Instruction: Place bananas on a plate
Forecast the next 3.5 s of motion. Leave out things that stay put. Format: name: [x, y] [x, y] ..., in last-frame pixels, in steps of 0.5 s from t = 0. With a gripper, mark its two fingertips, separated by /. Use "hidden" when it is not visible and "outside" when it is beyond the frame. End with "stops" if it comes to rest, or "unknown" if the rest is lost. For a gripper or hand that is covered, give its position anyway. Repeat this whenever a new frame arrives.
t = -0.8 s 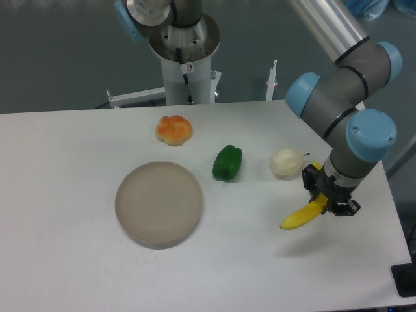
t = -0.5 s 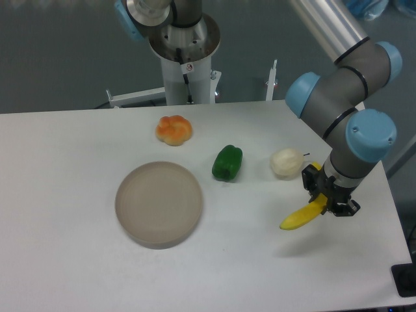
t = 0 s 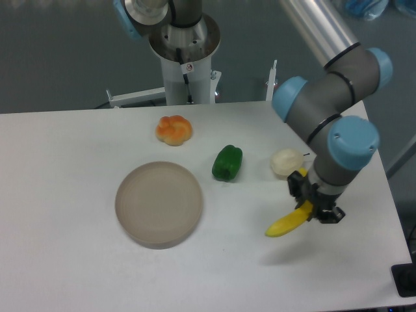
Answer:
yellow banana: [301, 209] [246, 215] [183, 198] [166, 198] [169, 202] [171, 205] stops
gripper: [305, 213]/[304, 212] [251, 220]/[251, 220] [189, 198]/[189, 198] [172, 199]/[171, 198] [176, 205]/[168, 198] [191, 218]/[164, 197] [288, 195]/[256, 175] [338, 190]/[307, 167]

